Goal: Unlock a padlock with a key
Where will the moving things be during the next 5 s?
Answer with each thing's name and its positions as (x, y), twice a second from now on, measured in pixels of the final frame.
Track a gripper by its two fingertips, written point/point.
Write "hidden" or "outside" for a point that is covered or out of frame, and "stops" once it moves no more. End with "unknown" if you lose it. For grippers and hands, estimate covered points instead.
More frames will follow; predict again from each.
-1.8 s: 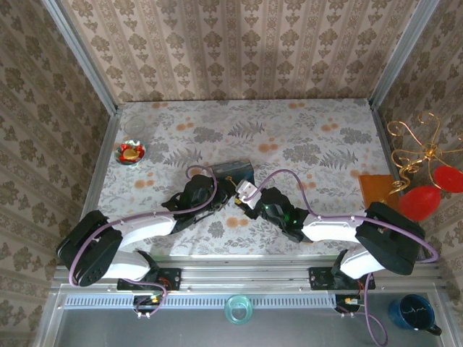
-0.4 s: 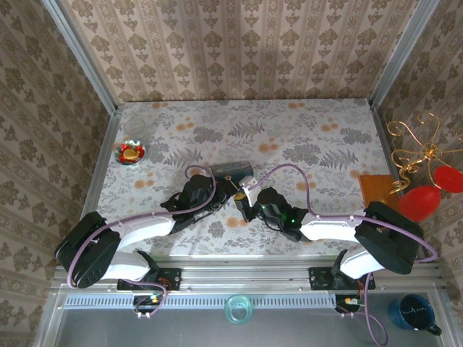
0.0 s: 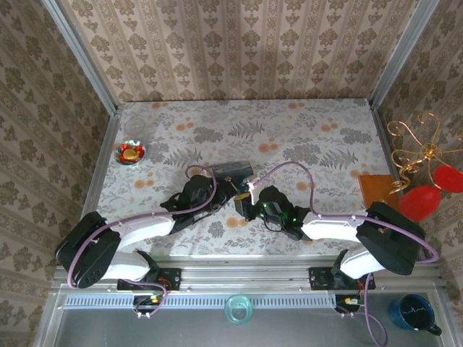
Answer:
blue patterned tin box: (231, 176) (229, 174) (235, 173) (238, 173) (240, 173) (240, 172) (239, 170) (238, 168) stops
small black padlock with key: (234, 190) (229, 191) hidden hidden (236, 198) (236, 196) (235, 192) (235, 189) (235, 187) (239, 186) (244, 183)
robot's left gripper: (235, 187)/(236, 185) (229, 184)/(231, 183) (228, 183)/(231, 183) (229, 192)/(232, 191) (232, 192)/(243, 191) (203, 174)/(219, 171) (208, 170)/(223, 168) (207, 171)/(221, 168) (208, 172)/(221, 168) (208, 175)/(221, 171) (215, 184)/(228, 178)
robot's right gripper: (234, 200)/(237, 197) (244, 193)/(257, 185) (270, 187)/(288, 182) (273, 189)/(290, 186) (267, 191)/(284, 188) (247, 195)/(261, 192) (232, 197)/(245, 194) (237, 194)/(248, 192) (234, 195)/(240, 193) (238, 194)/(240, 194) (245, 190)/(247, 190)

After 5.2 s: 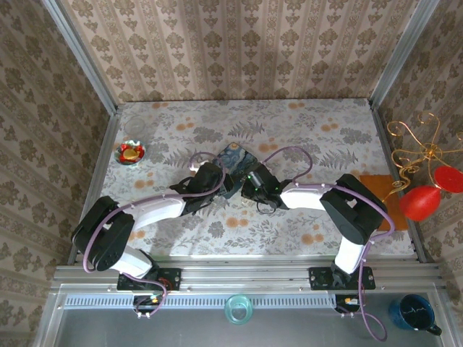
blue patterned tin box: (234, 169) (232, 168) (232, 168) (234, 167) (236, 167) (237, 167) (239, 168) (239, 168) (239, 168) (239, 168) (238, 155)
small black padlock with key: (245, 181) (246, 178) (248, 177) (249, 178) (251, 179) (251, 180) (252, 182) (252, 182) (252, 181) (252, 180) (259, 184)
robot's right gripper: (246, 188)/(247, 188) (247, 180)/(248, 181) (249, 178)/(250, 179) (250, 180)/(252, 180) (250, 181)/(254, 182) (251, 184)/(256, 186) (250, 187)/(257, 189) (248, 187)/(253, 188) (251, 188)/(252, 188) (248, 184)/(249, 185) (259, 181)/(260, 181)

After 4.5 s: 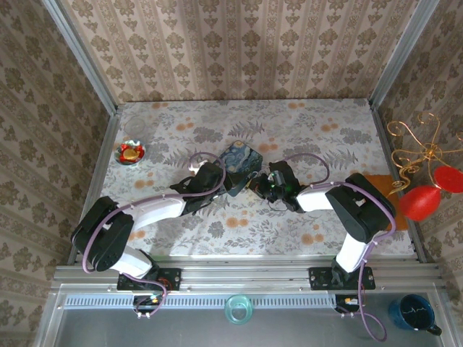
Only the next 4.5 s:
blue patterned tin box: (239, 168) (238, 155) (237, 142) stops
small black padlock with key: (252, 180) (259, 184) (265, 189) (257, 203) (251, 212) stops
robot's left gripper: (215, 184)/(228, 178) (216, 181)/(229, 175) (218, 155)/(231, 151) (208, 153)/(227, 152) (158, 181)/(180, 177) (134, 191)/(157, 181) (124, 180)/(148, 167) (124, 175)/(150, 167) (135, 169)/(160, 166) (136, 164)/(160, 161)
robot's right gripper: (248, 184)/(249, 185) (259, 181)/(260, 181) (265, 190)/(266, 190) (259, 207)/(260, 207) (249, 219)/(251, 219) (250, 215)/(261, 214) (270, 172)/(291, 167) (300, 164)/(321, 158) (304, 169)/(324, 163) (303, 165)/(326, 160)

